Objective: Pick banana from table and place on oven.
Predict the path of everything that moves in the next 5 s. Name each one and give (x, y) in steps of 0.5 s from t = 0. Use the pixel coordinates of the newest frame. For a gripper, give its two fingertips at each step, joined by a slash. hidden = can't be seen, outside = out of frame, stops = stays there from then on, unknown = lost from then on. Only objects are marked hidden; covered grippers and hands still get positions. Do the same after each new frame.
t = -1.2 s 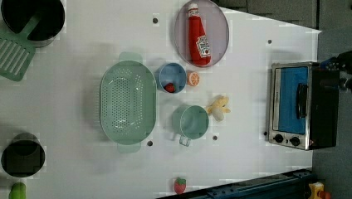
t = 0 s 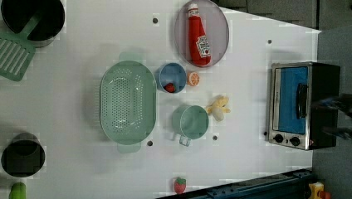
peeled toy banana: (218, 108) (218, 108) (218, 108) (218, 107) (218, 104) (228, 95) (258, 91) (295, 95) (332, 98) (340, 104) (335, 110)
black robot gripper: (311, 105)/(322, 130) (259, 102)/(272, 123) (231, 99)/(245, 117) (212, 107)/(223, 120) (208, 109)/(215, 117) (221, 102)/(225, 108) (251, 97)/(256, 104) (289, 100)/(294, 106) (328, 102)/(332, 108) (336, 109)/(340, 114) (331, 112)/(337, 120)

